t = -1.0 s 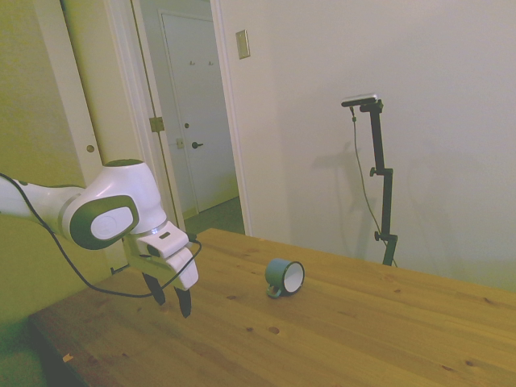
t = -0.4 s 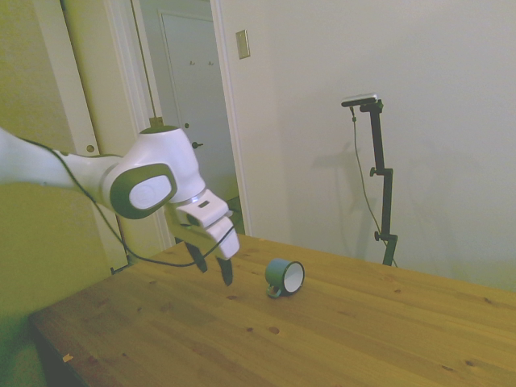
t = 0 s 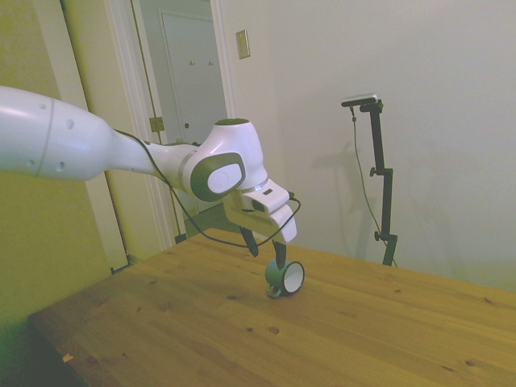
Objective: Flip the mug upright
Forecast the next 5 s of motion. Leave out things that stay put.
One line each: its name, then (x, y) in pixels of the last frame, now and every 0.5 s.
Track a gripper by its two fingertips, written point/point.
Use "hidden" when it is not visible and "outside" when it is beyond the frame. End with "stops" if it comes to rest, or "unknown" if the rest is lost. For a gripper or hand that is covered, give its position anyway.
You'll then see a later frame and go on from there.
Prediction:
green enamel mug: (285, 277) (285, 277) (285, 277) (285, 277) (284, 277) (283, 277) (282, 277) (278, 276) (275, 273) (274, 269) (273, 267)
gripper: (282, 267)/(259, 255) (297, 261)/(274, 248) (306, 269)/(282, 254) (296, 274)/(273, 256) (282, 274)/(261, 256) (282, 276)/(261, 256) (284, 273)/(263, 254) (280, 270)/(268, 259) (277, 266)/(272, 262) (278, 260)/(278, 260) (261, 258)/(261, 258)

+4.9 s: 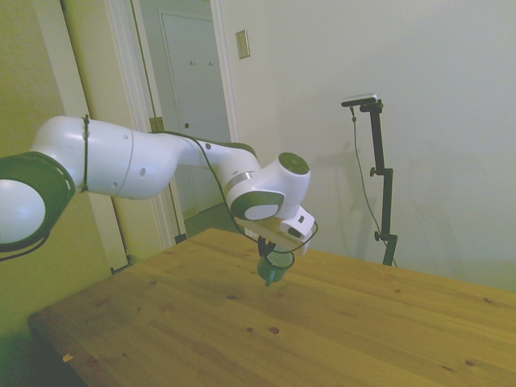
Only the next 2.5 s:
green enamel mug: (274, 265) (269, 272) (263, 279) (262, 283) (264, 285) (265, 286)
gripper: (265, 256)/(265, 256) (252, 263)/(252, 263) (251, 273)/(251, 273) (256, 278)/(256, 278) (257, 278)/(255, 277) (260, 270)/(248, 267)

